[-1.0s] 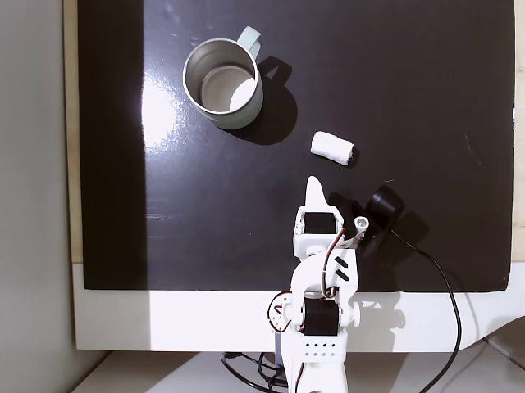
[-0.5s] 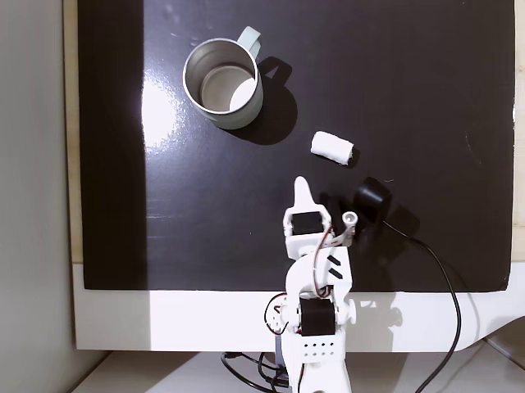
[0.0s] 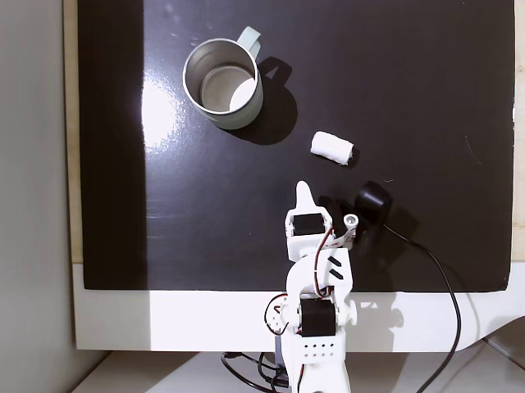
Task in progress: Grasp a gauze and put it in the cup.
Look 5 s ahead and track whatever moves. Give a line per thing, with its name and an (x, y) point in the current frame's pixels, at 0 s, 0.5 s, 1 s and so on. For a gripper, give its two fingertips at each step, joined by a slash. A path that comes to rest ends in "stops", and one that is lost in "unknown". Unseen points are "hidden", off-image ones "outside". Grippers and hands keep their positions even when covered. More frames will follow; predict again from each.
gripper: (307, 184)/(307, 184) (322, 167)/(322, 167) (334, 161)/(335, 158) (333, 167)/(346, 124) (335, 166)/(347, 127) (329, 168)/(334, 150) (331, 165)/(333, 159) (323, 146)/(324, 139) (284, 115)/(285, 107) (252, 88)/(252, 80) (211, 90)/(210, 83)

